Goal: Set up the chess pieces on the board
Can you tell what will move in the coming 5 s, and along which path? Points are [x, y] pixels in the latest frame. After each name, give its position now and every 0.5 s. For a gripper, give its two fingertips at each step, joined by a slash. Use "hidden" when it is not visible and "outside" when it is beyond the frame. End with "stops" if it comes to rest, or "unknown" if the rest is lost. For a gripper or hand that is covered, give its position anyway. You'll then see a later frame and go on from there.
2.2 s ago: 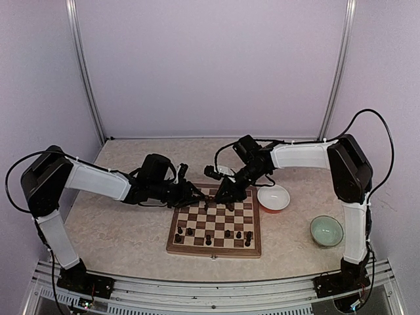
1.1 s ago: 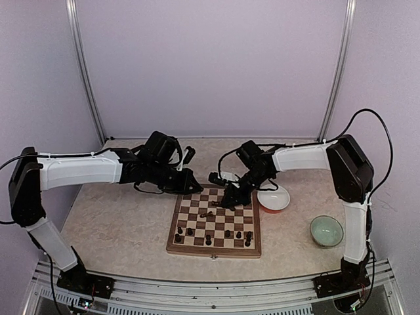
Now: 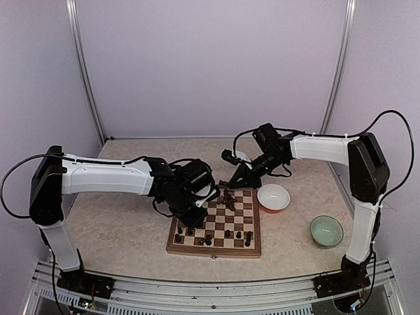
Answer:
dark chess bishop: [203, 241] [203, 241] [203, 241] [203, 241] [203, 241] [203, 241] [203, 241] hidden hidden hidden [205, 227]
robot's left gripper: [198, 224]/[200, 225] [199, 226]/[201, 228] [197, 230]/[199, 232] [198, 229]/[201, 232] [196, 228]/[200, 232] [193, 208]/[202, 215] [194, 243]/[203, 251] [199, 241]/[207, 248] [199, 240]/[203, 245] [201, 241]/[203, 243] [198, 231]/[200, 234]

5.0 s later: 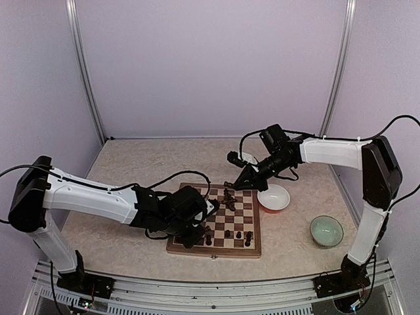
dark chess bishop: [205, 230] [194, 194] [173, 217] [175, 217] [178, 217] [180, 217] stops
dark chess knight: [228, 184] [229, 182] [230, 180] [230, 180] [230, 180] [230, 180] [230, 180] [230, 180] [228, 174] [226, 175] [226, 180]
robot's left gripper: [199, 233]/[201, 235] [188, 200]/[190, 201] [168, 220]/[170, 220] [168, 219]/[170, 217] [174, 219]/[176, 216] [177, 219]/[178, 217] [178, 219]/[181, 215] [178, 205]/[183, 198] [153, 125]/[174, 118] [199, 154]/[213, 156] [215, 178]/[224, 180]
robot's right gripper: [236, 188]/[236, 186] [236, 185]/[236, 184] [237, 183]/[237, 182] [238, 183]/[238, 182] [238, 184]/[238, 182] [237, 184]/[237, 182] [237, 184]/[237, 182] [237, 184]/[237, 182] [235, 179]/[235, 178] [231, 178]/[231, 176] [229, 184]/[229, 182]

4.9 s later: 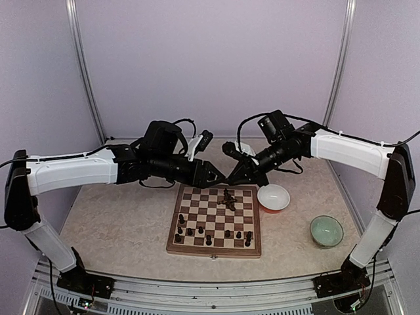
dark chess knight: [226, 180] [226, 179] [225, 171] [226, 154] [227, 147] [227, 147] [228, 148] [232, 153] [231, 156] [235, 158] [236, 190]
robot's left gripper: [215, 177]/[224, 179] [218, 178]/[223, 178] [220, 176]/[222, 176] [217, 146]/[218, 145] [221, 150]/[222, 149] [224, 150]/[224, 148] [199, 151]/[212, 140] [217, 83]/[222, 51] [229, 91]/[232, 60] [223, 93]/[229, 66] [146, 122]/[171, 121]
robot's right gripper: [229, 183]/[229, 182] [230, 182]/[230, 180] [236, 162]/[236, 156] [242, 141]/[239, 138] [232, 148]/[230, 146] [231, 146]/[231, 146] [237, 147]/[236, 146] [238, 151]/[238, 150] [236, 156]/[236, 155] [238, 155]/[238, 154] [242, 187]/[242, 185]

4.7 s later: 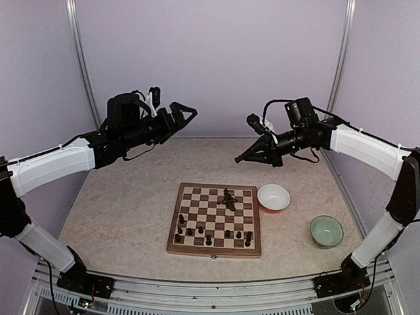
dark chess bishop: [181, 219] [181, 219] [181, 219] [181, 219] [181, 219] [181, 219] [181, 219] [181, 219] [181, 219] [196, 205] [214, 217]
dark chess knight: [240, 159] [235, 211] [237, 236] [238, 241] stops
robot's left gripper: [180, 125]/[197, 111] [124, 124]/[151, 122] [110, 134]/[133, 130] [113, 132]/[135, 129] [115, 132]/[137, 129] [121, 134]/[141, 132] [165, 183]/[180, 188] [170, 211]/[182, 216] [178, 216]/[183, 218] [191, 203]/[193, 204] [223, 216]/[226, 218]
robot's right gripper: [244, 158]/[244, 157] [238, 212]/[237, 210] [237, 235]/[236, 233] [239, 240]/[238, 238] [240, 242]/[238, 239] [237, 241]/[230, 229] [261, 191]/[262, 181] stops

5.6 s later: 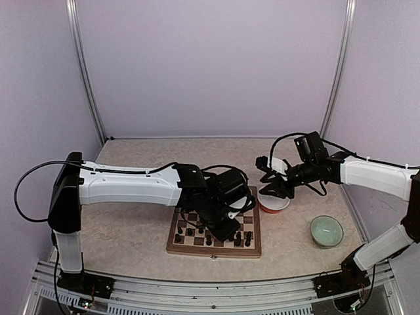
tall dark chess piece: hidden hidden hidden hidden [227, 195] [227, 195] [227, 195] [227, 195] [225, 194] [221, 195] [219, 199]
robot's left gripper: [229, 235]/[231, 237] [228, 240]/[230, 243] [226, 238]/[231, 244] [217, 201]/[228, 210] [209, 178]/[219, 183] [213, 196]/[219, 199] [217, 200]/[220, 202] [219, 201]/[222, 205] [220, 201]/[223, 204] [215, 203]/[217, 205] [217, 202]/[218, 203]
robot's right gripper: [261, 192]/[262, 181] [261, 192]/[262, 181] [261, 192]/[262, 181] [260, 191]/[262, 181] [244, 195]/[245, 187] [237, 207]/[238, 199] [237, 209]/[238, 201] [238, 210]/[239, 202] [238, 211]/[239, 204] [237, 213]/[238, 205] [231, 197]/[231, 186]

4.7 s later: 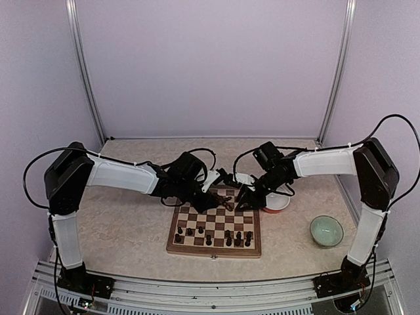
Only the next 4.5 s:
dark chess pawn: [221, 202] [221, 212] [215, 215] stops
tall dark chess piece: [218, 198] [220, 199] [210, 202] [206, 204] stops
dark chess pawn: [227, 199] [226, 199] [221, 207] stops
robot's left gripper: [216, 204]/[217, 206] [216, 199]/[218, 200] [218, 196]/[219, 196] [214, 202]/[215, 202] [219, 203]/[220, 202] [211, 195]/[219, 197] [221, 177]/[230, 182] [221, 180]/[227, 184] [221, 183]/[224, 185] [222, 186]/[224, 187]
robot's right gripper: [237, 209]/[238, 200] [227, 201]/[227, 192] [227, 204]/[228, 197] [226, 203]/[225, 190] [222, 205]/[221, 199] [224, 199]/[224, 195] [222, 196]/[221, 193] stops

